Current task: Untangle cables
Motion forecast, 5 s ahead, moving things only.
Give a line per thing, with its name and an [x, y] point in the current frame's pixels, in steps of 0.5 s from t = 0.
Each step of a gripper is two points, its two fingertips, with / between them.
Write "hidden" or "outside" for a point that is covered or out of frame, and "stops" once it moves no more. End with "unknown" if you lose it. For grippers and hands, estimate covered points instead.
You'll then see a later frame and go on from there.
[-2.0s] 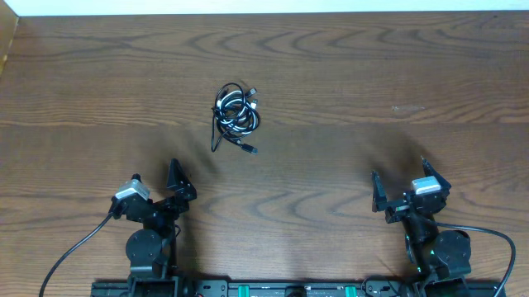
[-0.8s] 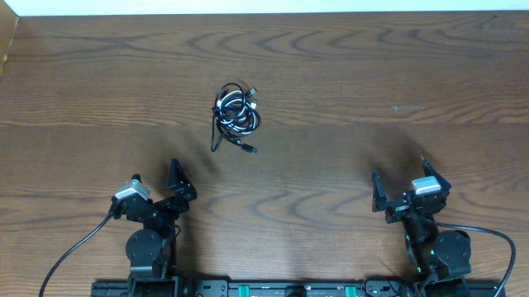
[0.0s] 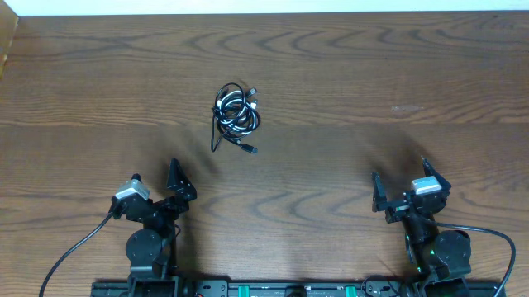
robot's right gripper: [374, 173]/[419, 162] [374, 173]/[419, 162] [374, 173]/[419, 162] [362, 178]/[405, 162] [363, 183]/[405, 161] [378, 175]/[426, 149] [360, 158]/[402, 140] [346, 150]/[368, 144] [335, 152]/[369, 146] stops

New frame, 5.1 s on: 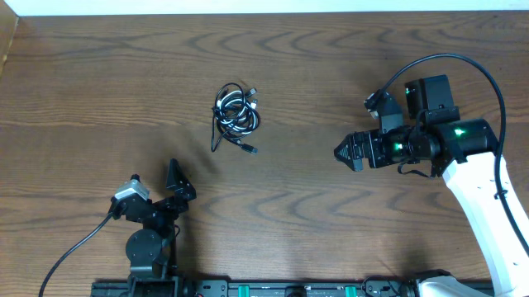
robot's left gripper: [138, 176]/[174, 162] [138, 176]/[174, 162] [138, 176]/[174, 162] [138, 176]/[174, 162] [138, 176]/[174, 162] [138, 176]/[174, 162] [138, 176]/[174, 162] [135, 177]/[171, 161] [130, 179]/[165, 162] [142, 171]/[176, 162] [134, 186]/[172, 168]

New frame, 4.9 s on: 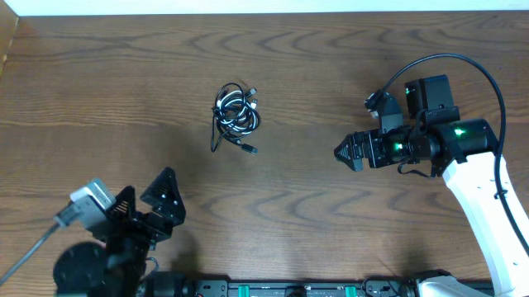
robot's left gripper: [135, 185]/[172, 170] [144, 185]/[185, 163] [160, 189]/[195, 170] [183, 179]/[185, 178] [170, 185]/[201, 169] [187, 157]/[207, 148] [202, 151]/[220, 142] [208, 151]/[225, 143] [208, 142]/[224, 136] [214, 131]/[215, 130] [221, 159]/[222, 158]

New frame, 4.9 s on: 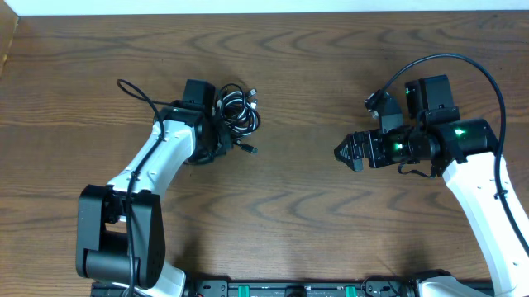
black cable: [235, 119] [235, 119] [235, 119] [235, 119] [235, 119] [235, 119] [241, 143] [245, 169] [245, 177] [241, 166] [232, 148]
white cable: [237, 113] [237, 113] [237, 113] [237, 113] [237, 113] [238, 113] [243, 134] [247, 159] [246, 167] [242, 155] [234, 138]
robot's left gripper: [221, 151]/[222, 150] [222, 194]/[224, 194] [219, 205]/[234, 200] [209, 161]/[237, 155] [205, 142]/[222, 139] [213, 137]/[216, 136] [234, 161]/[235, 160] [230, 203]/[231, 203] [218, 202]/[248, 191] [216, 180]/[249, 168] [210, 154]/[243, 140]

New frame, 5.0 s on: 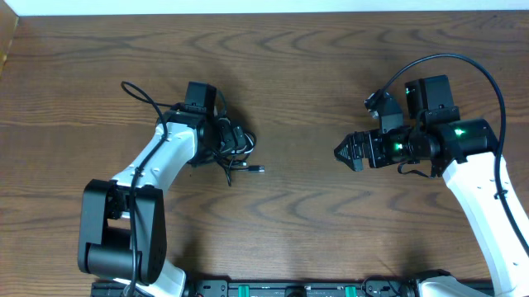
black cable: [232, 148] [230, 142] [231, 139] [235, 138] [245, 147] [253, 166] [254, 174] [254, 175] [254, 177] [257, 175] [265, 169]
white cable: [234, 138] [232, 132] [233, 129] [237, 128] [246, 138] [254, 156] [255, 164] [254, 166] [254, 167] [256, 166] [266, 158]
robot's left gripper: [210, 154]/[243, 140] [211, 147]/[240, 133] [213, 146]/[240, 132] [224, 151]/[242, 142] [244, 163]/[249, 161] [248, 193]/[254, 192] [231, 178]/[244, 174] [226, 148]/[261, 134] [227, 162]/[261, 150] [230, 161]/[264, 149] [246, 151]/[251, 149]

